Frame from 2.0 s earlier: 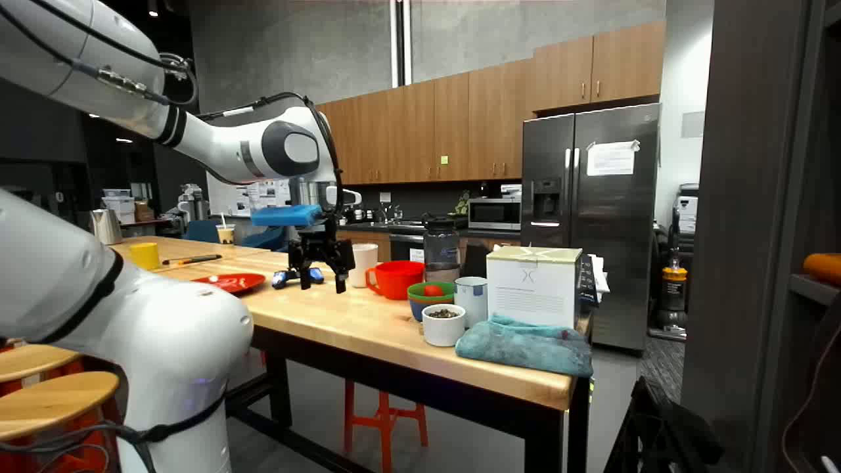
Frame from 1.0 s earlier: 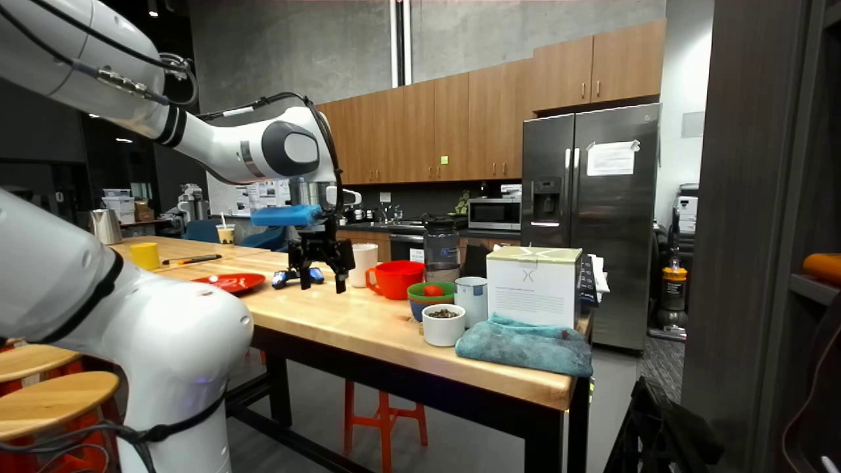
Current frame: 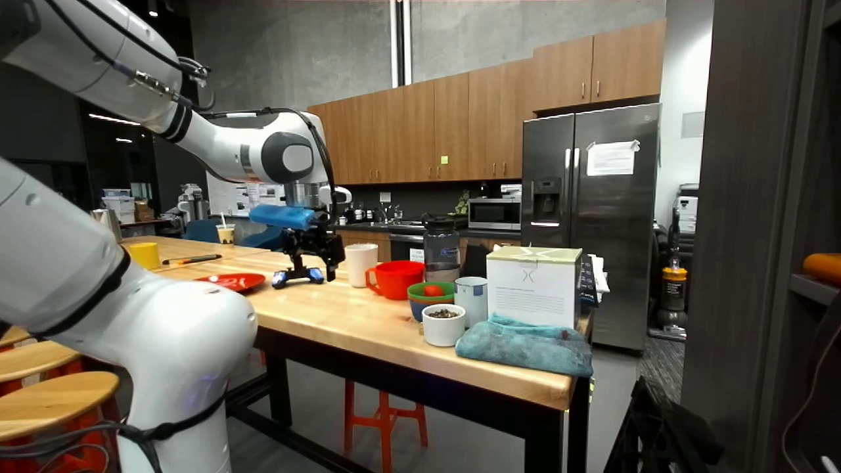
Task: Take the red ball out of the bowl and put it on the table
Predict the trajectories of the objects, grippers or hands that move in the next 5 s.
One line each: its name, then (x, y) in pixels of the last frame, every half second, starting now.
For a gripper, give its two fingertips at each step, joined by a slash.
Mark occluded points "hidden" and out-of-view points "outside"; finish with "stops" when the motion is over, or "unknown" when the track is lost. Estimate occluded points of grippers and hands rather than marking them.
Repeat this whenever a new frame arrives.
gripper: (330, 282)/(300, 275) (339, 263)/(308, 260) (351, 235)/(319, 237) (329, 232)/(296, 230) (311, 240)/(278, 237) (292, 250)/(259, 244) (284, 257)/(251, 251) (303, 258)/(270, 258) (323, 247)/(292, 251) (325, 252)/(295, 258) (322, 256)/(292, 263)

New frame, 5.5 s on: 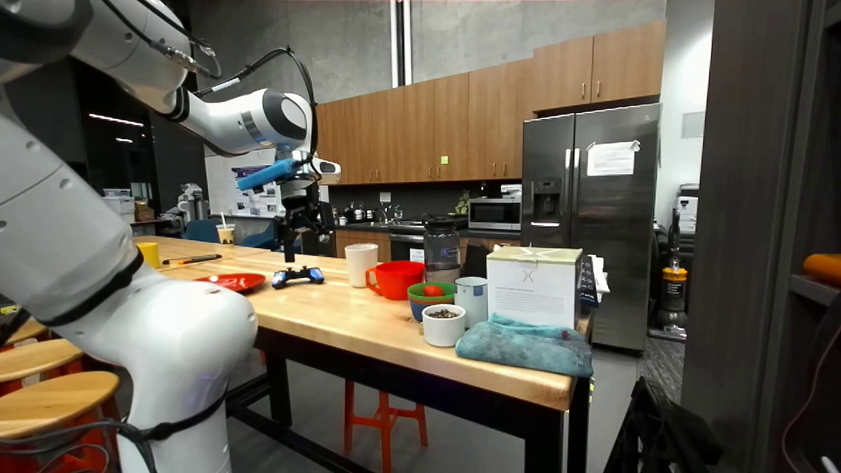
gripper: (322, 256)/(292, 263) (339, 253)/(309, 263) (369, 250)/(343, 267) (376, 266)/(356, 280) (376, 265)/(355, 280) (374, 271)/(354, 284) (400, 275)/(383, 285) (421, 272)/(407, 282) (420, 284)/(408, 289) (425, 282)/(412, 287) (439, 270)/(428, 278)

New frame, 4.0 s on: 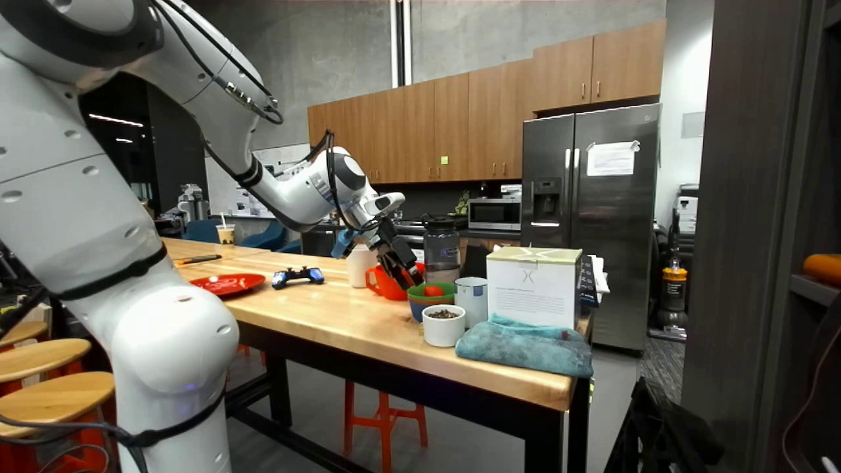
red ball: (432, 293) (434, 294) (436, 294) (435, 294) (434, 294) (431, 294) (431, 294) (432, 294) (439, 286) (446, 265) (442, 246)
gripper: (420, 284)/(408, 289) (425, 282)/(412, 287) (439, 270)/(428, 278) (442, 275)/(430, 283) (436, 287)/(424, 292) (439, 287)/(427, 292) (436, 292)/(428, 293) (435, 294)/(430, 295) (441, 289)/(436, 291) (453, 259)/(447, 263) (445, 242)/(438, 245)

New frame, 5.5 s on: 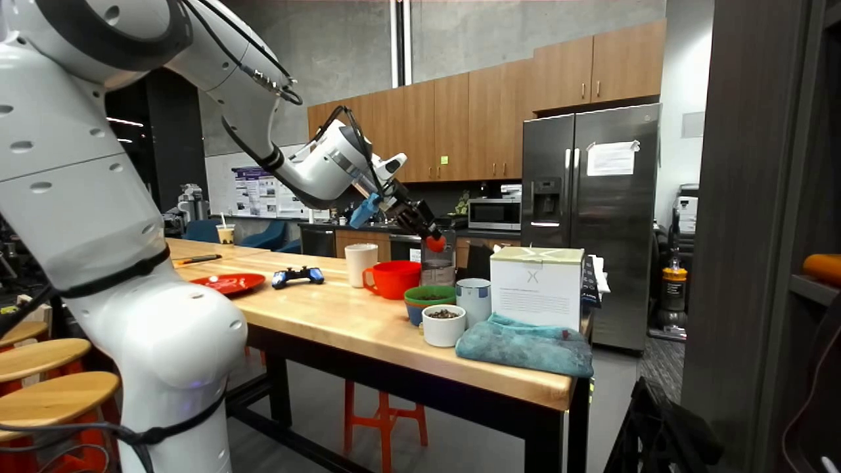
red ball: (435, 242) (419, 257) (400, 263) (375, 268) (342, 274) (312, 279) (304, 284) (311, 287) (322, 282) (333, 278) (339, 275)
gripper: (439, 237)/(432, 241) (425, 253)/(416, 255) (409, 262)/(399, 264) (380, 266)/(369, 265) (352, 270)/(338, 270) (320, 276)/(305, 276) (307, 279)/(293, 282) (332, 276)/(311, 282) (374, 270)/(347, 279) (384, 266)/(359, 275) (387, 261)/(363, 272)

